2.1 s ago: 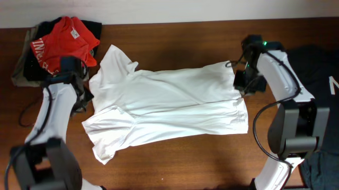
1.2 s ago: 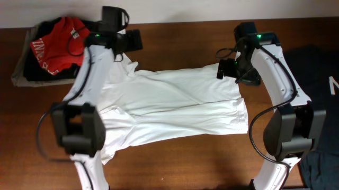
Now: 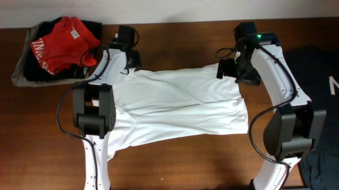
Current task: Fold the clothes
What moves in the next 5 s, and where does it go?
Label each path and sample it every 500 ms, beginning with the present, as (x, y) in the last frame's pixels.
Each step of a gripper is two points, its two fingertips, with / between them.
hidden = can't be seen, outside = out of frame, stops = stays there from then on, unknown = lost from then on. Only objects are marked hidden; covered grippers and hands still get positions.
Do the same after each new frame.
robot's left gripper: (121, 64)/(135, 61) (123, 63)/(133, 61) (122, 63)/(133, 62) (122, 64)/(133, 62) (122, 64)/(133, 62) (121, 63)/(134, 61) (120, 64)/(135, 61) (118, 65)/(137, 61) (119, 62)/(134, 59) (124, 64)/(131, 63) (120, 60)/(122, 59)
robot's right gripper: (220, 78)/(245, 83) (217, 55)/(240, 59) (211, 60)/(232, 63) (213, 62)/(233, 66) (217, 64)/(232, 68) (223, 65)/(230, 67) (218, 65)/(235, 69) (226, 66)/(227, 67) stops

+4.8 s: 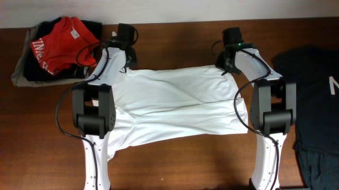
white t-shirt: (163, 105) (164, 105) (166, 106) (167, 115) (168, 117) (168, 122) stops
robot's left gripper: (122, 61)/(123, 61) (116, 64)/(116, 64) (109, 73)/(109, 73) (104, 93)/(104, 93) (101, 97)/(101, 97) (108, 113)/(108, 113) (107, 120)/(107, 120) (109, 132)/(110, 132) (98, 134)/(120, 131) (113, 114)/(130, 112) (108, 132)/(125, 130)
robot's right gripper: (227, 67)/(227, 67) (234, 71)/(234, 71) (243, 66)/(243, 66) (247, 85)/(247, 85) (252, 90)/(252, 90) (247, 92)/(247, 92) (248, 105)/(248, 105) (244, 107)/(244, 107) (231, 103)/(256, 108) (225, 100)/(249, 105) (225, 100)/(248, 105)

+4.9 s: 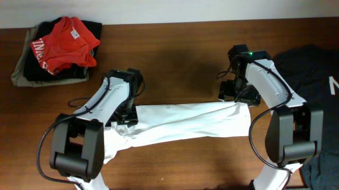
robot's left gripper: (109, 129)/(126, 127) (101, 136)/(113, 134) (88, 141)/(97, 139) (117, 121)/(127, 118) (118, 136)/(125, 135) (119, 144)/(127, 142) (117, 138)/(124, 136) (122, 120)/(133, 117) (118, 122)/(127, 119) (117, 120)/(124, 118) (119, 112)/(125, 110)
robot's right gripper: (225, 100)/(248, 105) (225, 100)/(248, 105) (225, 100)/(248, 104) (224, 99)/(247, 104) (224, 99)/(246, 104) (224, 100)/(247, 105) (224, 100)/(247, 105) (230, 103)/(230, 103) (228, 115)/(228, 115) (229, 115)/(229, 115) (242, 112)/(242, 112)

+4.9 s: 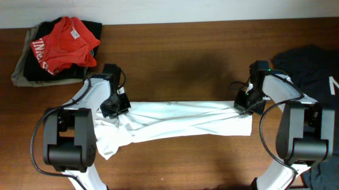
white t-shirt: (167, 121) (173, 109) (171, 106) (171, 106) (171, 106) (171, 106) (170, 107) stops
robot's left gripper: (118, 116)/(124, 114) (125, 96)/(133, 93) (107, 88)/(121, 83) (103, 78)/(120, 71) (115, 86)/(128, 81) (113, 86)/(121, 83) (112, 94)/(114, 94) (104, 105)/(111, 105) (107, 117)/(107, 117) (103, 96)/(103, 96) (108, 98)/(109, 98)
robot's right gripper: (241, 113)/(241, 113) (248, 107)/(248, 107) (257, 93)/(258, 93) (257, 89)/(264, 92) (257, 89)/(264, 92) (257, 89)/(264, 92) (256, 91)/(263, 94) (256, 91)/(263, 94) (256, 91)/(263, 94) (256, 90)/(263, 94) (244, 98)/(245, 98)

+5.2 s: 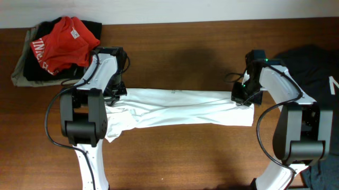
white t-shirt: (168, 109) (168, 109) (168, 109) (168, 109) (168, 109) (167, 109) (174, 109) (187, 108) (174, 109) (165, 109) (165, 109)
robot's left gripper: (109, 105)/(110, 105) (91, 109)/(91, 109) (84, 106)/(84, 106) (76, 106)/(95, 97) (74, 105)/(97, 94) stops
robot's right gripper: (237, 104)/(237, 104) (236, 108)/(236, 109) (246, 107)/(247, 107) (267, 108)/(272, 113) (248, 104)/(265, 116) (230, 107)/(238, 110) (239, 111)/(239, 111) (257, 98)/(257, 98) (214, 96)/(215, 96) (192, 100)/(193, 100) (181, 103)/(186, 102)

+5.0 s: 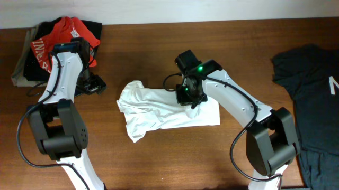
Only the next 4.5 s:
robot's left gripper: (74, 106)/(97, 94) (74, 106)/(97, 94) (74, 106)/(97, 94) (75, 106)/(98, 94) (89, 99)/(111, 88) (112, 115)/(130, 105) (119, 117)/(136, 107) (116, 113)/(136, 106) (118, 119)/(136, 108) (122, 116)/(139, 103)
robot's right gripper: (181, 103)/(186, 102) (177, 103)/(191, 102) (174, 108)/(175, 108) (168, 121)/(171, 122) (176, 95)/(198, 96) (198, 81)/(221, 86) (196, 84)/(218, 88) stops

